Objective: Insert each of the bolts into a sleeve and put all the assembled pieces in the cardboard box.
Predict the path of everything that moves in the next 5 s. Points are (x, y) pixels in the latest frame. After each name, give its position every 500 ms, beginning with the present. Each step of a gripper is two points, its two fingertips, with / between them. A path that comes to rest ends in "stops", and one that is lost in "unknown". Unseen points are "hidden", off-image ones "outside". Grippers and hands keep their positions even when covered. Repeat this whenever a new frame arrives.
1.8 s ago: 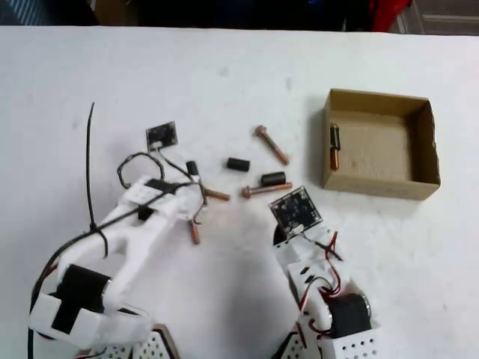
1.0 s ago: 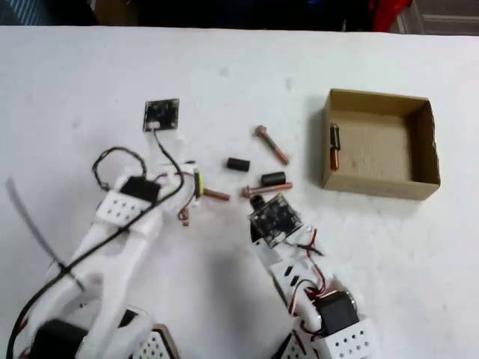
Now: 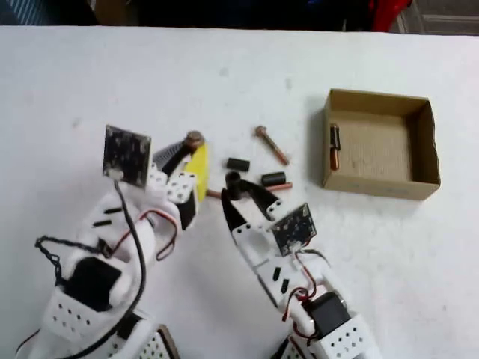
copper bolt: (195, 146) (212, 132) (222, 136) (228, 139) (228, 144) (231, 155) (235, 167) hidden (270, 164) (289, 163) (313, 162)
black sleeve: (234, 185) (233, 185) (233, 185) (234, 185) (234, 185) (234, 184) (237, 180) (240, 184) (265, 175) (290, 171) (314, 169)
left gripper: (188, 141)/(204, 142) (204, 125)/(223, 130) (214, 129)/(233, 134) (219, 132)/(239, 137) (220, 137)/(240, 141) (223, 147)/(244, 153) (228, 159)/(251, 166) (214, 143)/(256, 160) (175, 134)/(189, 140) (156, 148)/(162, 150) (143, 167)/(148, 168)
right gripper: (224, 189)/(242, 182) (223, 189)/(241, 180) (224, 190)/(241, 179) (224, 190)/(241, 178) (224, 190)/(242, 178) (225, 189)/(244, 178) (228, 185)/(246, 176) (230, 186)/(249, 175) (254, 172)/(273, 165) (279, 169)/(298, 164) (303, 170)/(322, 166)

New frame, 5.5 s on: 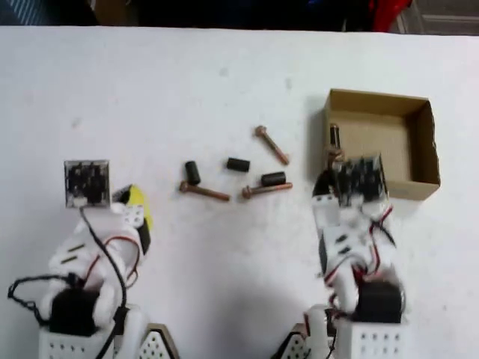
copper bolt: (336, 162) (348, 142) (354, 144) (349, 144) (347, 143) (346, 143) hidden hidden hidden (346, 143) (346, 143)
black sleeve: (337, 168) hidden hidden hidden hidden (345, 136) hidden hidden hidden (345, 136) (345, 136)
left gripper: (129, 185)/(135, 185) (122, 192)/(126, 192) (118, 200)/(122, 199) (119, 202)/(123, 201) (120, 203)/(124, 203) (120, 205)/(126, 204) (120, 205)/(125, 205) stops
right gripper: (327, 171)/(345, 168) (341, 142)/(357, 141) (346, 138)/(361, 138) (340, 138)/(357, 138) (339, 132)/(359, 132) (330, 125)/(351, 125) (305, 131)/(325, 127) (280, 136)/(300, 130) (272, 164)/(288, 151) (268, 183)/(275, 164) (268, 189)/(274, 169)

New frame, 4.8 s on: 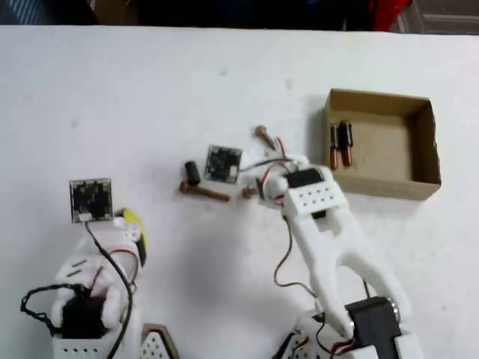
right gripper: (267, 188)/(273, 168) (269, 189)/(275, 170) (271, 187)/(275, 171) (270, 185)/(274, 171) (270, 185)/(274, 171) (271, 185)/(278, 171) (273, 207)/(281, 195) (276, 230)/(285, 220) (277, 245)/(287, 235) (273, 240)/(284, 230) (271, 236)/(281, 227)

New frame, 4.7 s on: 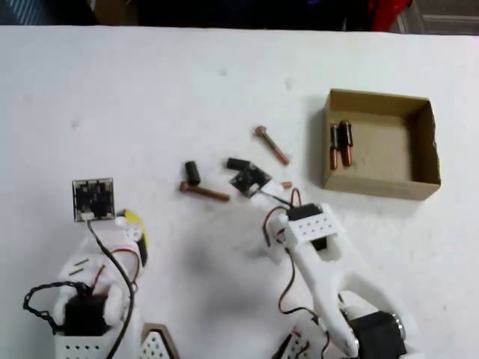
left gripper: (123, 210)/(128, 209) (133, 210)/(138, 209) (133, 210)/(138, 209) (134, 210)/(139, 209) (138, 209)/(143, 208) (135, 201)/(141, 200) (139, 195)/(145, 194) (167, 193)/(174, 193) (187, 195)/(216, 195) (189, 200)/(227, 198) (182, 202)/(220, 195)
right gripper: (272, 236)/(282, 227) (270, 236)/(281, 227) (272, 227)/(284, 218) (278, 221)/(292, 213) (288, 214)/(305, 207) (296, 213)/(313, 207) (302, 212)/(318, 208) (299, 212)/(315, 207) stops

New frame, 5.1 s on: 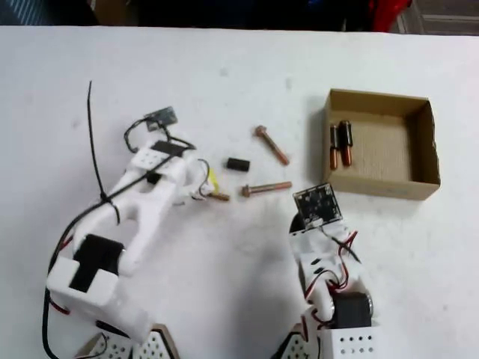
copper bolt: (204, 191) (204, 195) (198, 198) (197, 201) (196, 204) (194, 206) (191, 207) (189, 208) (183, 214) (181, 218) (185, 220)
left gripper: (180, 203)/(217, 193) (178, 205)/(216, 194) (172, 207)/(208, 196) (171, 207)/(202, 197) (170, 207)/(196, 198) (169, 204)/(191, 197) (170, 200)/(186, 193) (171, 195)/(182, 190) (171, 199)/(183, 196) (171, 201)/(189, 204) (169, 204)/(203, 211)

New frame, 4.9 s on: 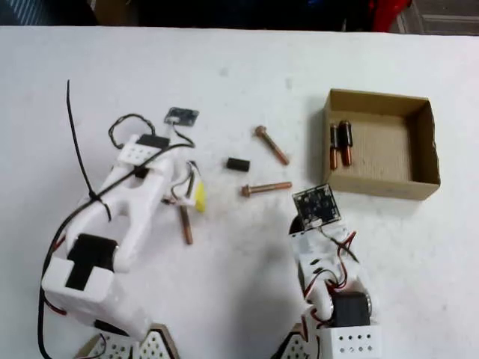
black sleeve: hidden hidden hidden hidden hidden hidden hidden (257, 209) (237, 207) (224, 202) (222, 194)
copper bolt: (185, 220) (185, 220) (185, 220) (185, 220) (181, 217) (175, 217) (175, 211) (174, 198) (172, 177) (172, 152) (174, 132)
left gripper: (170, 201)/(202, 211) (168, 214)/(207, 210) (168, 215)/(208, 210) (171, 209)/(206, 209) (174, 205)/(188, 204) (170, 203)/(182, 205) (171, 195)/(184, 198) (171, 184)/(185, 186) (167, 169)/(183, 170) (164, 146)/(183, 146) (165, 126)/(185, 126)
right gripper: (298, 214)/(314, 209) (298, 214)/(314, 209) (298, 214)/(314, 209) (298, 214)/(314, 209) (298, 214)/(314, 209) (298, 214)/(314, 209) (274, 214)/(289, 207) (247, 213)/(263, 203) (227, 209)/(244, 199) (214, 202)/(231, 192) (211, 195)/(228, 184)

